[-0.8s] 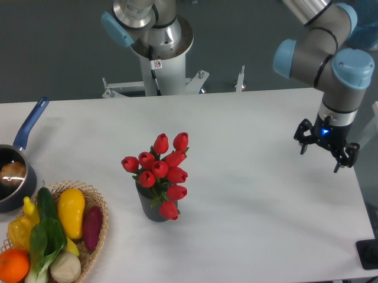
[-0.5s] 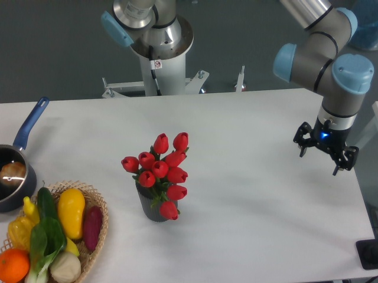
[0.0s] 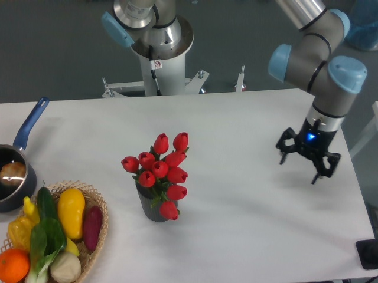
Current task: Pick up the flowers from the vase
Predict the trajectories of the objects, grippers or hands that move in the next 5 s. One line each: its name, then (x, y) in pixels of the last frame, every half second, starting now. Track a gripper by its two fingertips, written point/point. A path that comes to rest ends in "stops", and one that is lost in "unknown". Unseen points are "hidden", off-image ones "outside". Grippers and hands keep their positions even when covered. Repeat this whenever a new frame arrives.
bouquet of red tulips: (161, 174) (161, 174) (161, 174) (159, 172) (157, 167) (156, 166) (156, 166) (155, 165) (156, 154) (182, 138) (230, 119)
gripper: (317, 182)/(287, 164) (263, 185)/(236, 165) (217, 195)/(192, 171) (196, 189)/(170, 163) (179, 190)/(154, 162) (180, 191)/(156, 162) (160, 180)/(160, 179) (164, 175)/(164, 175) (164, 164)/(164, 164) (163, 146)/(163, 146) (199, 128)/(199, 128)

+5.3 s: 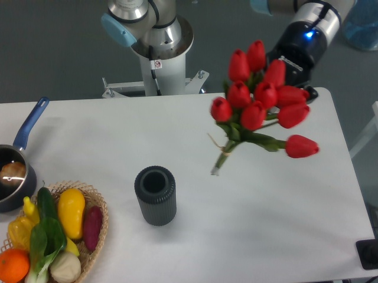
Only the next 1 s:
bouquet of red tulips: (261, 106) (296, 152) (289, 177)
gripper: (259, 118)/(259, 118) (290, 158)/(290, 158) (296, 171)/(296, 171)

